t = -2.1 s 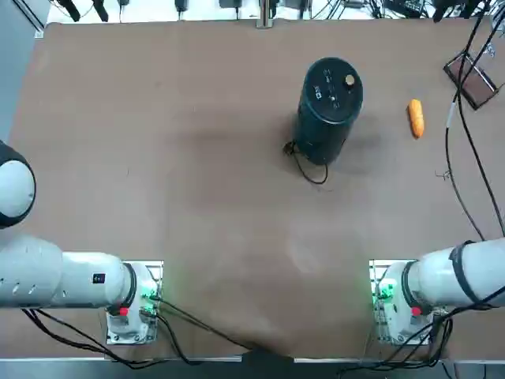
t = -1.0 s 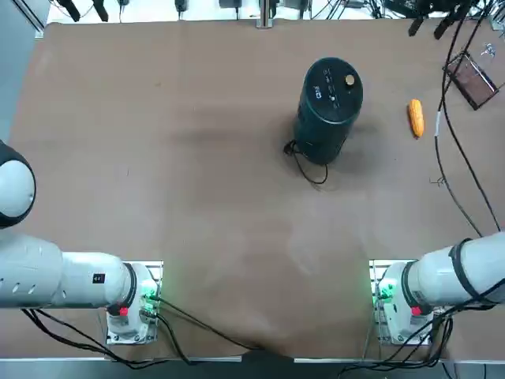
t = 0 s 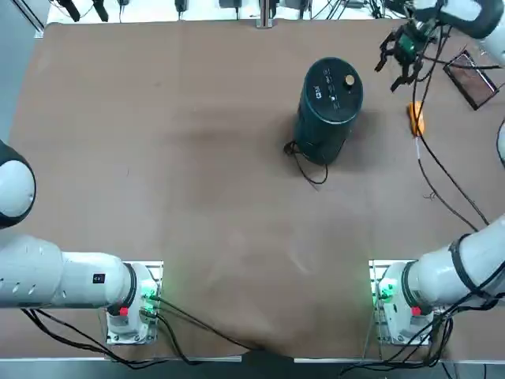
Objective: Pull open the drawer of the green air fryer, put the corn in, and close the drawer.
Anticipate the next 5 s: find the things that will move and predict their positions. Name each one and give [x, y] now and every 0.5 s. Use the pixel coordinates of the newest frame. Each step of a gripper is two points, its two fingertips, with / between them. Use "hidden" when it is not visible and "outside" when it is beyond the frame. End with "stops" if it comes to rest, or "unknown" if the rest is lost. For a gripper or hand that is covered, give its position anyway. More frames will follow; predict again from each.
green air fryer drawer: [337, 126] [337, 126] [337, 126] [337, 126] [337, 126] [337, 126] [338, 126] [339, 125] [343, 123] [350, 121] [353, 120]
right gripper: [377, 70]/[392, 90] [366, 78]/[378, 99] [362, 81]/[371, 105] [360, 84]/[367, 109] [356, 86]/[363, 111] [354, 93]/[360, 111] [356, 100]/[360, 110] [358, 101]/[361, 109] [363, 100]/[366, 108] [370, 97]/[374, 105] [374, 96]/[378, 103]

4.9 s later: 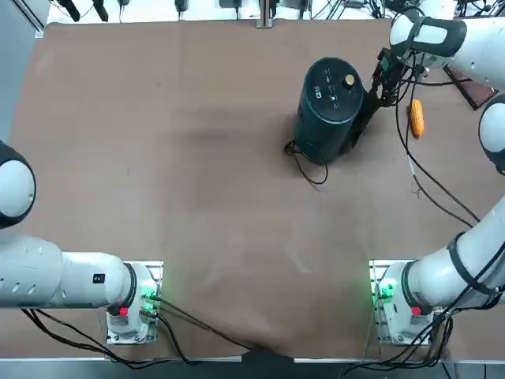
yellow corn cob: [416, 118] [416, 118] [416, 118] [416, 118] [416, 118] [416, 118] [416, 118] [416, 118] [417, 118] [417, 117] [413, 103]
right gripper: [374, 96]/[377, 103] [376, 96]/[379, 103] [377, 96]/[381, 104] [376, 94]/[383, 109] [379, 89]/[390, 109] [392, 86]/[407, 102] [401, 90]/[419, 102] [404, 100]/[422, 108] [407, 110]/[425, 114] [410, 113]/[424, 113] [405, 98]/[419, 97]

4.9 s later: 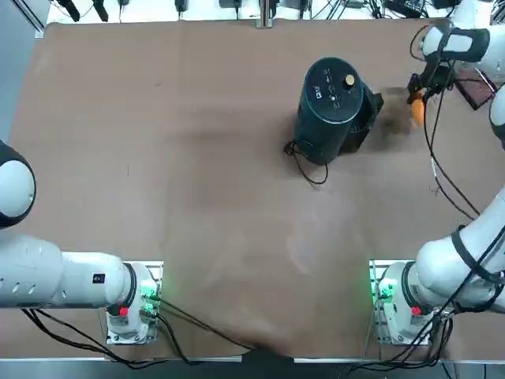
yellow corn cob: [417, 107] [398, 92] [383, 87] [372, 93] [363, 109] [357, 120] stops
right gripper: [410, 102]/[424, 101] [391, 86]/[404, 85] [376, 80]/[388, 81] [366, 83]/[378, 87] [361, 83]/[375, 91] [360, 83]/[375, 93] [369, 79]/[387, 90] [382, 76]/[400, 89] [388, 74]/[403, 93] [387, 77]/[398, 98] [382, 81]/[391, 101]

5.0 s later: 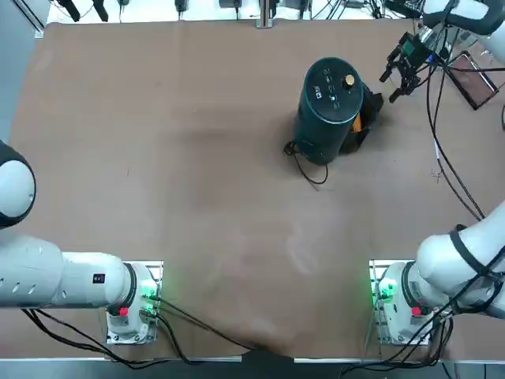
green air fryer drawer: [359, 118] [359, 118] [358, 118] [357, 118] [355, 118] [353, 118] [351, 119] [349, 120] stops
right gripper: [382, 81]/[391, 101] [375, 87]/[384, 107] [374, 90]/[381, 108] [373, 91]/[378, 107] [371, 91]/[376, 105] [368, 90]/[375, 103] [366, 93]/[372, 106] [365, 95]/[370, 107] stops

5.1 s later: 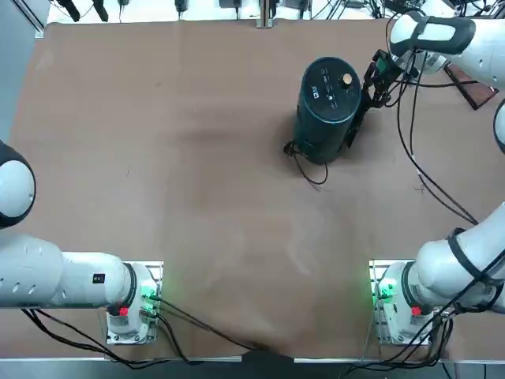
right gripper: [362, 97]/[367, 109] [361, 98]/[365, 110] [360, 99]/[365, 111] [358, 99]/[363, 111] [354, 101]/[359, 113] [354, 101]/[359, 113] [353, 99]/[358, 112] [353, 90]/[360, 111] [368, 73]/[380, 96] [398, 50]/[421, 64] [423, 39]/[449, 42]

